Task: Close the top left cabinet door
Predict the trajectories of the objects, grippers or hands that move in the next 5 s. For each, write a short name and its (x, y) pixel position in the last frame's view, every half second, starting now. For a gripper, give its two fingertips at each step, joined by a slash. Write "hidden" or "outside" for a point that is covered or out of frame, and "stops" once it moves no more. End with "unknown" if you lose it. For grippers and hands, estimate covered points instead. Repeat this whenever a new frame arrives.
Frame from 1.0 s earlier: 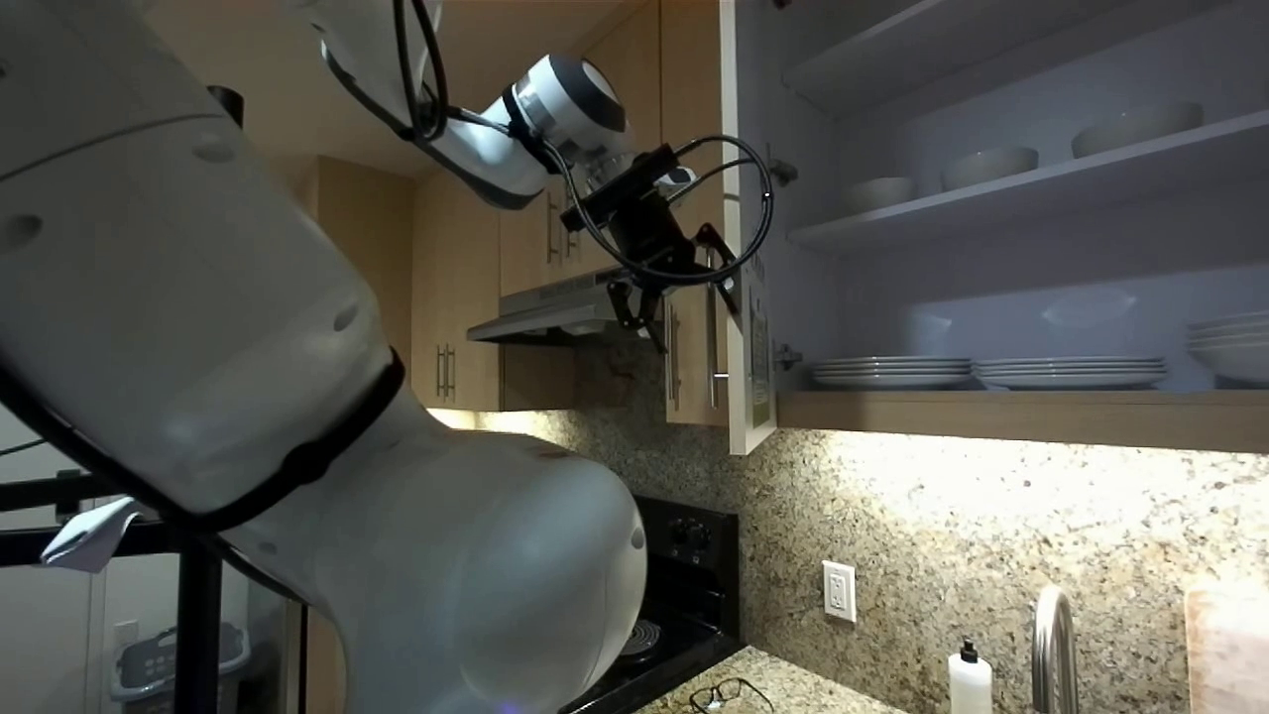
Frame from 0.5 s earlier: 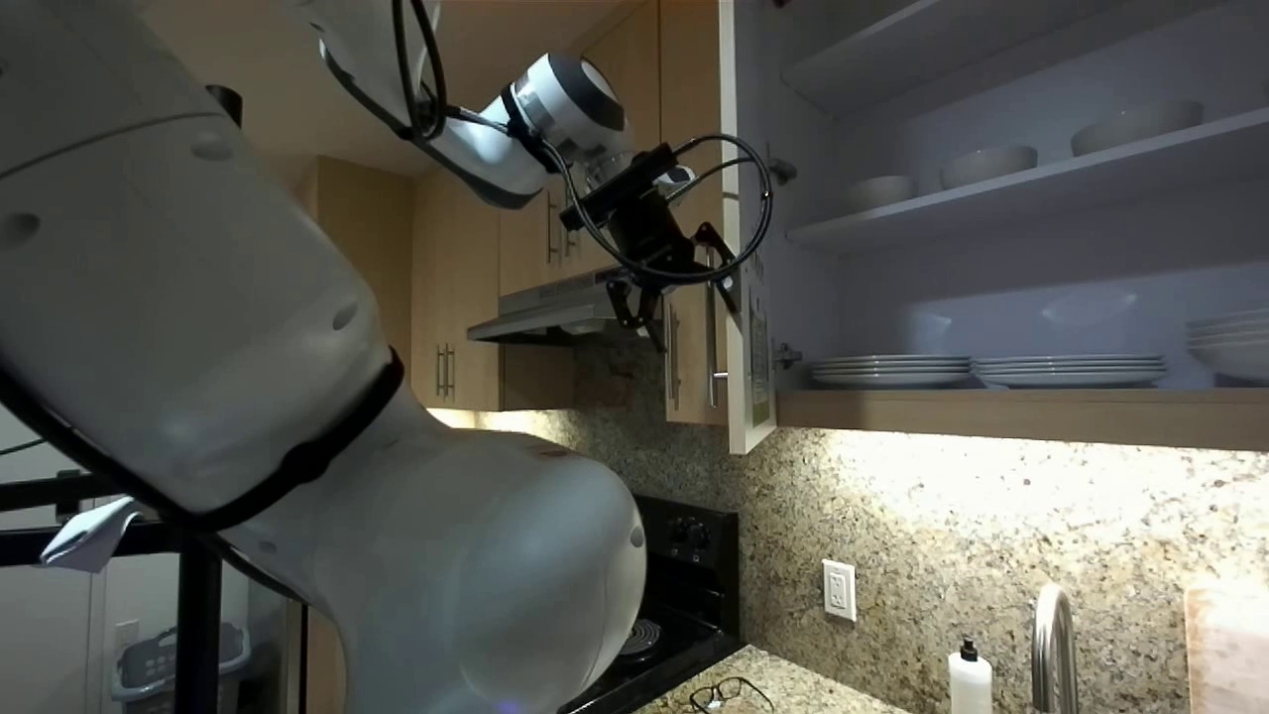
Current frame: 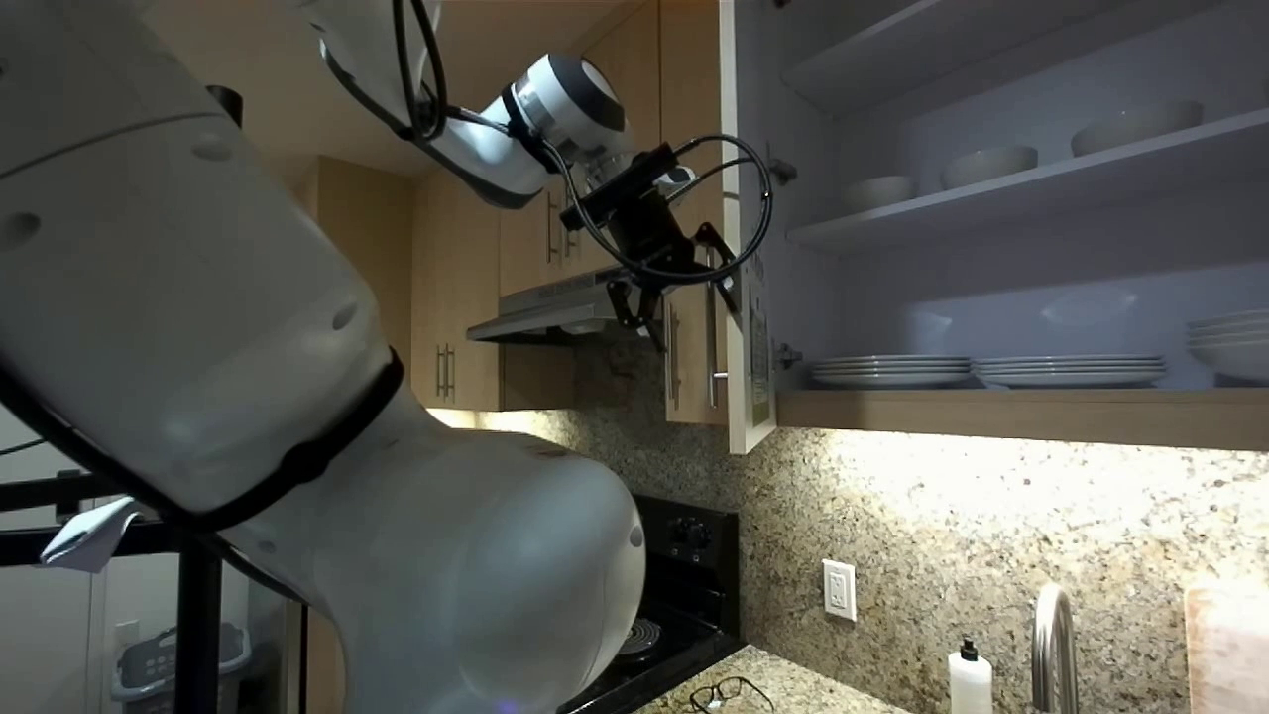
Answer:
wooden cabinet door: (748, 222) (813, 222) (849, 220) (853, 220) (857, 220) (862, 220) (867, 220) (872, 220) (881, 218) stops
gripper: (734, 313)/(669, 351) (837, 277)/(765, 304) (846, 271)/(777, 295) (841, 273)/(774, 296) (822, 281)/(760, 305) (836, 248)/(778, 278) (863, 227)/(809, 261) (874, 203)/(824, 239) (890, 195)/(842, 232) (911, 209)/(861, 240) (918, 227)/(867, 254)

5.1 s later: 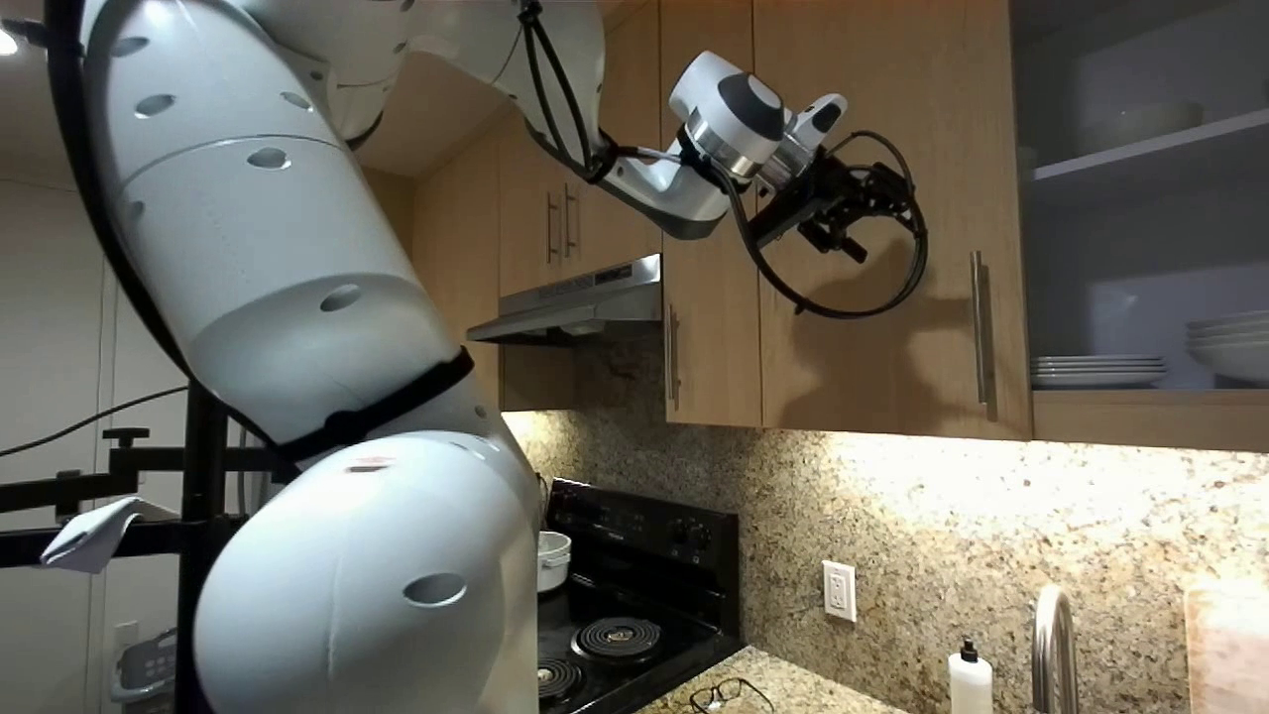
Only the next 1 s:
gripper: (917, 230)/(866, 257) (875, 267)/(824, 286) (873, 306)/(814, 319)

